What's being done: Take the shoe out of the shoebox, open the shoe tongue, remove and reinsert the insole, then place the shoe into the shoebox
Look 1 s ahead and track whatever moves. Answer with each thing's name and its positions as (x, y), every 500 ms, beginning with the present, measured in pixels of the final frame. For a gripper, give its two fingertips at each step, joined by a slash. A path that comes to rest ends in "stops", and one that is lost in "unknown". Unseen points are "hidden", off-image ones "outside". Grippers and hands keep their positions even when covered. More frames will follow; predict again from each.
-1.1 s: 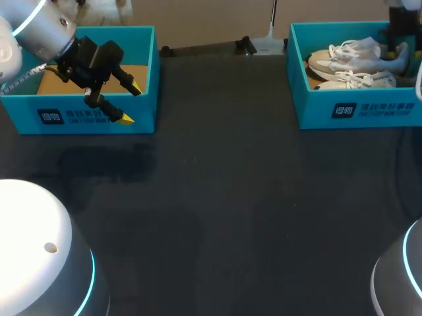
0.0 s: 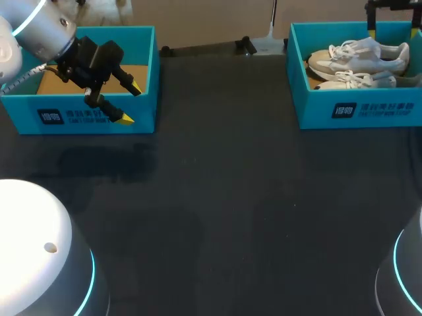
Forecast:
robot's left gripper: (138, 96)/(131, 122) (138, 96)/(131, 122) (130, 86)/(134, 107)

